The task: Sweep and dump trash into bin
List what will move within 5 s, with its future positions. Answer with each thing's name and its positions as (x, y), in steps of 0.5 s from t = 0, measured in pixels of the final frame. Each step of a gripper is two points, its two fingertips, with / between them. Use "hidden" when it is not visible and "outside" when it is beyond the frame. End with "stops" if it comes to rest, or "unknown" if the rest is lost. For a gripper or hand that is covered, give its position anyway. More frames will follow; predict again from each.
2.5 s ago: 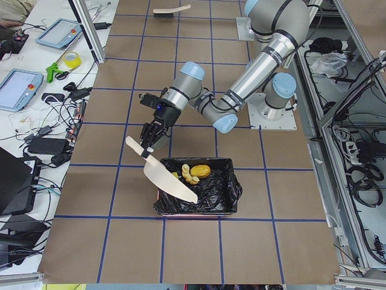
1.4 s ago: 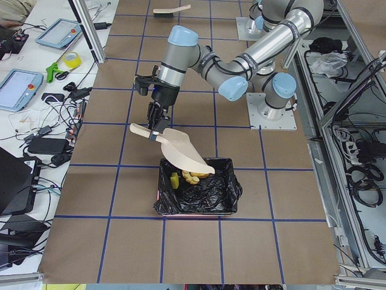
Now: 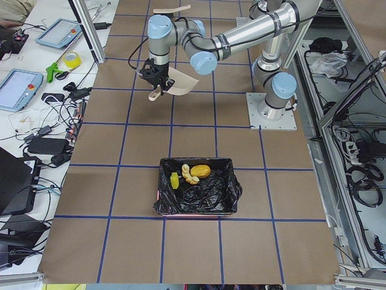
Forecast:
beige plastic dustpan: (176, 83) (168, 82) (160, 82) (155, 85) (151, 88) (151, 91) stops
robot's left gripper: (162, 94)/(156, 92) (159, 89)/(153, 87) (155, 92)/(149, 91) (148, 98)/(142, 97) (147, 102)/(141, 101) (146, 104)/(141, 103) (145, 104)/(139, 104) (144, 105)/(139, 105) stops

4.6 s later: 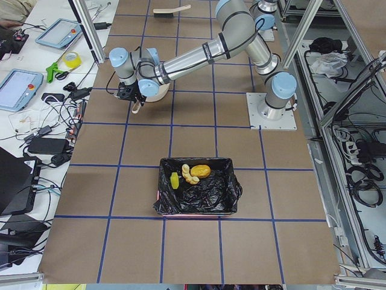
robot's left gripper: (143, 105)/(137, 105) (145, 105)/(136, 104) (148, 100)/(134, 98) (145, 86)/(132, 77) (147, 72)/(140, 59) (166, 65)/(163, 51) (177, 64)/(174, 50) (178, 56)/(176, 42) (178, 50)/(176, 36) (178, 46)/(177, 33) (179, 46)/(178, 33)

